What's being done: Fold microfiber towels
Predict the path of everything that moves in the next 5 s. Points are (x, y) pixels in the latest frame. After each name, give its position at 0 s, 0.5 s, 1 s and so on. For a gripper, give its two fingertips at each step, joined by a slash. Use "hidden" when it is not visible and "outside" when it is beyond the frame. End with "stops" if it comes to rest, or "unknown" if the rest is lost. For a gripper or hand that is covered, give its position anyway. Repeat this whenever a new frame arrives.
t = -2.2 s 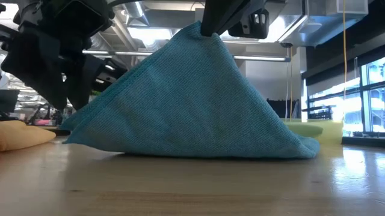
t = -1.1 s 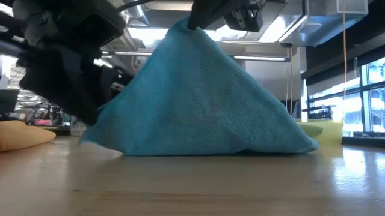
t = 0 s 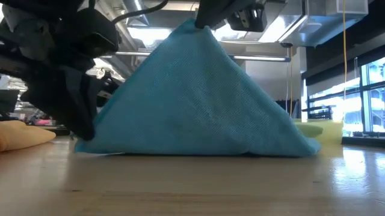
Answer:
teal microfiber towel: (194, 107) (176, 90) (214, 105) (238, 127) (242, 135) (247, 144) (249, 149) stops
robot's left gripper: (89, 140)/(88, 140) (67, 73)/(67, 73) (165, 46)/(165, 46) (191, 94)/(191, 94) (201, 95)/(201, 95) (205, 115)/(202, 116) (209, 113)/(207, 114) (203, 88)/(200, 89) (151, 24)/(148, 18) outside (120, 2)/outside
robot's right gripper: (204, 26)/(204, 27) (209, 1)/(209, 2) (284, 40)/(284, 40) (312, 89)/(312, 89) (317, 129)/(317, 129) (328, 136)/(328, 136) (328, 146)/(333, 142) (334, 127)/(344, 120) (264, 83)/(289, 92) (251, 89)/(269, 101) (275, 113)/(285, 130)

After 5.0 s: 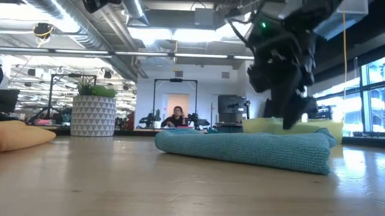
teal microfiber towel: (249, 149) (249, 149) (246, 148) (243, 148) (238, 143) (252, 126) (267, 109) (276, 107) (285, 111) (287, 114) (288, 114)
robot's left gripper: (120, 2)/outside (120, 4)/outside outside outside outside outside outside outside stops
robot's right gripper: (275, 113)/(285, 130) (280, 130)/(287, 152) (266, 138)/(272, 161) (254, 155)/(260, 168) (246, 154)/(246, 155) (248, 111)/(248, 112) (260, 93)/(260, 94) (270, 96)/(270, 96) (279, 112)/(279, 112) (284, 119)/(284, 119) (282, 120)/(282, 120)

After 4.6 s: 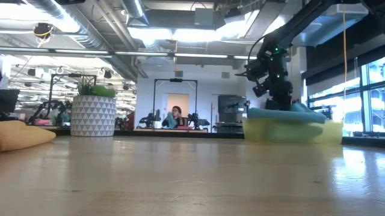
teal microfiber towel: (288, 114) (288, 114) (288, 115) (290, 118) (291, 123) (292, 127) stops
robot's left gripper: outside outside outside outside outside outside (41, 14)/(42, 2) (27, 26)/(36, 15) outside outside outside
robot's right gripper: (284, 119)/(284, 119) (282, 120)/(282, 120) (283, 119)/(283, 119) (283, 118)/(283, 118) (282, 116)/(280, 112) (252, 97)/(257, 100) (228, 68)/(229, 77) (240, 65)/(238, 73) (269, 70)/(266, 80) (314, 99)/(311, 114) (303, 67)/(305, 82)

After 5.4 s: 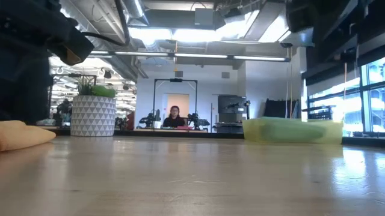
orange microfiber towel: (19, 136) (19, 136) (19, 136) (19, 136) (19, 136) (19, 136) (19, 136) (19, 136) (19, 136) (20, 134) (86, 126)
robot's left gripper: outside outside outside outside (122, 43)/(122, 43) (43, 59)/(46, 54) outside outside outside outside (58, 99)/(58, 99)
robot's right gripper: (316, 43)/(319, 62) (344, 29)/(338, 52) (327, 53)/(317, 68) (307, 60)/(298, 70) (289, 66)/(287, 75) (289, 64)/(288, 73) (290, 66)/(285, 73) (285, 69)/(282, 75) (285, 69)/(282, 75) stops

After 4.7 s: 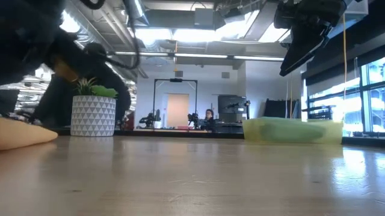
orange microfiber towel: (20, 134) (129, 121) (217, 83) (173, 84) (194, 71) (174, 65) (158, 46) (209, 35) (196, 123) (190, 142) (189, 142)
robot's left gripper: outside (134, 75)/(134, 75) (193, 17)/(193, 17) (194, 12)/(194, 12) outside outside outside outside (99, 77)/(99, 77) (95, 67)/(95, 65) (172, 48)/(172, 47)
robot's right gripper: (282, 70)/(281, 76) (291, 73)/(289, 79) (290, 56)/(290, 63) (248, 14)/(247, 36) outside/(199, 14) (200, 28)/(201, 42) (233, 5)/(231, 12) outside (267, 123)/(267, 123) (251, 104)/(251, 106) (255, 58)/(255, 66)

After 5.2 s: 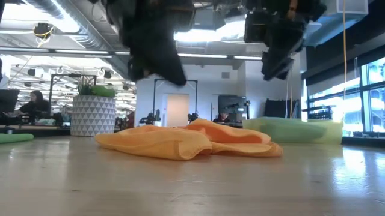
orange microfiber towel: (189, 142) (190, 142) (201, 143) (212, 145) (229, 156) stops
robot's left gripper: (182, 83)/(182, 82) (172, 129)/(172, 129) (158, 153)/(158, 153) (52, 164)/(52, 164) outside (77, 103)/(77, 103) (146, 73)/(146, 73) (123, 72)/(123, 72) (118, 75)/(118, 75) (115, 75)/(115, 75) (115, 75)/(115, 75)
robot's right gripper: (267, 70)/(265, 79) (248, 123)/(248, 123) (275, 164)/(275, 164) (374, 169)/(373, 169) (382, 147)/(380, 147) (295, 117)/(295, 116) (263, 135)/(264, 136) (260, 136)/(261, 136) (304, 124)/(304, 125) (300, 141)/(300, 141) (284, 137)/(284, 136)

